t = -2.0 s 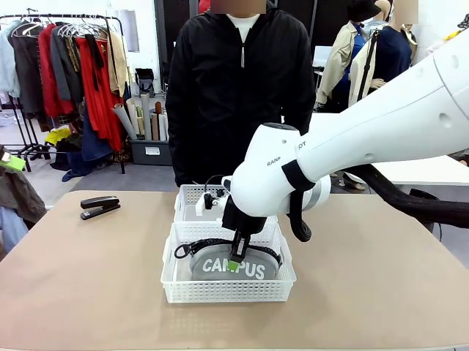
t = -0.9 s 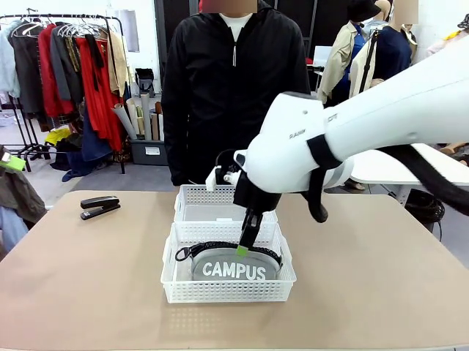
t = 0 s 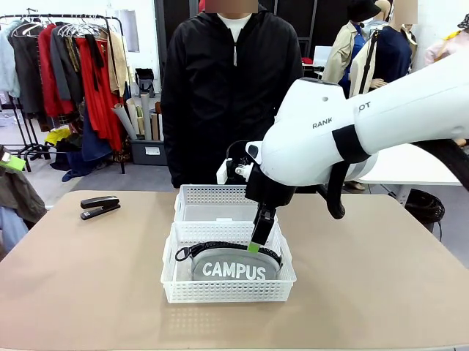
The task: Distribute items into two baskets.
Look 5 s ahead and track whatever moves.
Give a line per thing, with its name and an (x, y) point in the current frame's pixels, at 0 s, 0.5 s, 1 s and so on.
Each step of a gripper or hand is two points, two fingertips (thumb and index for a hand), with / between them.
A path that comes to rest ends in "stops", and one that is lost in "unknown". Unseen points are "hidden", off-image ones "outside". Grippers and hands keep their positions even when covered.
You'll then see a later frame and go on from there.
hand on the left: outside outside outside outside outside outside outside outside (202, 182)/(197, 186) (205, 150)/(205, 153) (181, 125)/(177, 131)
robot's right gripper: (258, 227)/(251, 251) (258, 227)/(251, 251) (258, 227)/(251, 251) (260, 223)/(252, 247) (286, 187)/(277, 206) (336, 160)/(325, 175) (392, 161)/(379, 170) (392, 176)/(382, 178) (415, 181)/(406, 180) (412, 187)/(404, 185) (412, 187)/(405, 186)

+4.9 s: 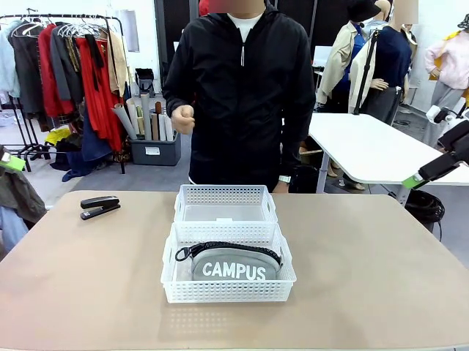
hand on the left: (191, 116)/(193, 121) (142, 161)/(114, 173) (146, 169)/(117, 181) (144, 171)/(116, 182) (143, 173)/(114, 184) (141, 175)/(113, 186) stops
hand on the right: (273, 199)/(276, 207) (277, 197)/(281, 205) (287, 197)/(292, 205) (286, 198)/(290, 206) (285, 200)/(289, 207) (284, 201)/(288, 208) (282, 201)/(286, 209) stops
robot's left gripper: (20, 167)/(2, 172) (20, 167)/(2, 172) (20, 167)/(2, 172) (20, 167)/(2, 172) (20, 167)/(2, 172) (20, 167)/(2, 172) (20, 167)/(2, 172) (20, 168)/(3, 172) (54, 173)/(35, 173) (76, 178)/(58, 171) (85, 181)/(70, 171)
robot's right gripper: (412, 187)/(404, 186) (412, 188)/(405, 186) (412, 188)/(405, 186) (412, 188)/(405, 186) (413, 186)/(406, 184) (422, 177)/(416, 172) (425, 174)/(422, 166) stops

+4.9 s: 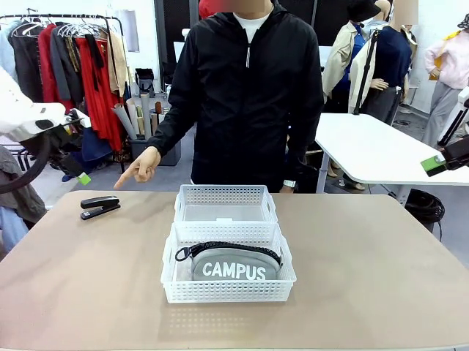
hand on the left: (142, 175)/(114, 188) (143, 175)/(114, 187) (144, 175)/(115, 188) (144, 175)/(116, 188) (145, 175)/(116, 188) (145, 176)/(117, 188) (146, 176)/(119, 188) (147, 177)/(120, 189) (148, 178)/(121, 190) (150, 177)/(123, 188) (175, 175)/(171, 181)
robot's left gripper: (85, 182)/(70, 172) (87, 179)/(74, 169) (92, 185)/(82, 175) (92, 185)/(82, 175) (98, 187)/(89, 176) (100, 195)/(95, 184) (102, 202)/(99, 192) (104, 210)/(101, 199) (106, 210)/(103, 202) stops

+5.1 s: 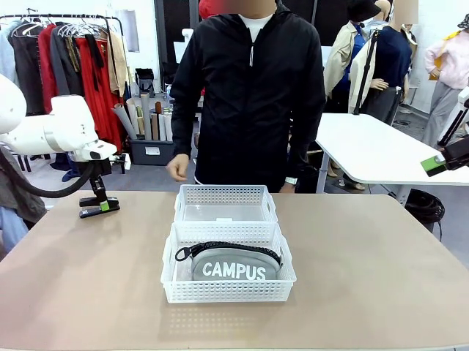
black stapler: (100, 206) (93, 177) (88, 170) (84, 162) (83, 161) (83, 161) (83, 161) (93, 160) (115, 163) (148, 174) (179, 177)
hand on the left: (182, 175)/(183, 180) outside outside outside (216, 183)/(209, 193) (236, 166)/(225, 185) (240, 162)/(228, 182) (239, 163)/(227, 182) (238, 166)/(227, 185) stops
hand on the right: (279, 200)/(284, 207) (284, 198)/(289, 206) (283, 198)/(288, 206) (282, 198)/(287, 206) (282, 198)/(286, 206) (283, 197)/(287, 205) (286, 197)/(291, 205) (291, 198)/(295, 206) (289, 199)/(293, 207) (285, 199)/(289, 207) (281, 199)/(285, 207)
robot's left gripper: (105, 209)/(104, 206) (100, 182)/(99, 178) (91, 161)/(91, 157) (91, 165)/(90, 161) (91, 164)/(90, 160) (91, 164)/(90, 160) (91, 164)/(90, 160) (99, 165)/(98, 160) (123, 166)/(122, 161) (157, 177)/(156, 172) (187, 181)/(184, 176)

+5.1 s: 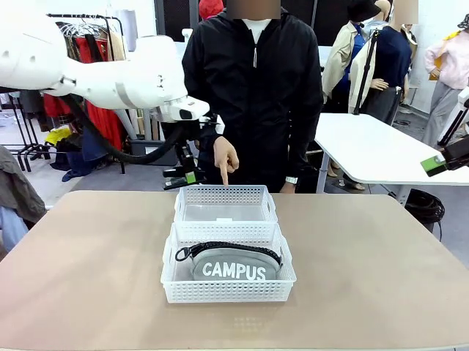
black stapler: (185, 178) (206, 184) (216, 190) (222, 196) (223, 206) (223, 211) (223, 216) stops
hand on the left: (235, 167)/(226, 186) (236, 167)/(226, 186) (236, 167)/(226, 186) (231, 170)/(222, 186) (207, 180)/(202, 184) outside outside outside outside outside outside
robot's left gripper: (192, 180)/(190, 176) (216, 187)/(214, 182) (225, 193)/(224, 188) (230, 200)/(229, 195) (230, 211)/(230, 205) (230, 215)/(229, 210) (231, 214)/(230, 206) (228, 209)/(226, 193) (225, 203)/(223, 187) stops

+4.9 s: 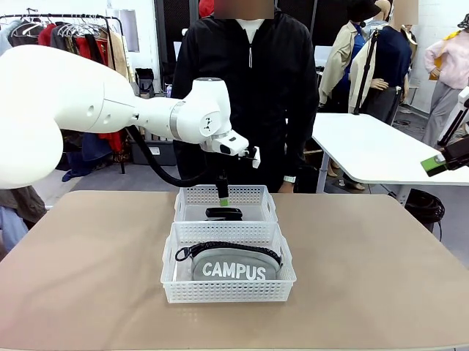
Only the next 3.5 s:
robot's left gripper: (225, 204)/(224, 188) (218, 191)/(212, 175) (187, 150)/(175, 140) (150, 128)/(136, 126) (112, 138)/(93, 139) (77, 134)/(58, 139) (76, 145)/(62, 151) (65, 155)/(53, 160)

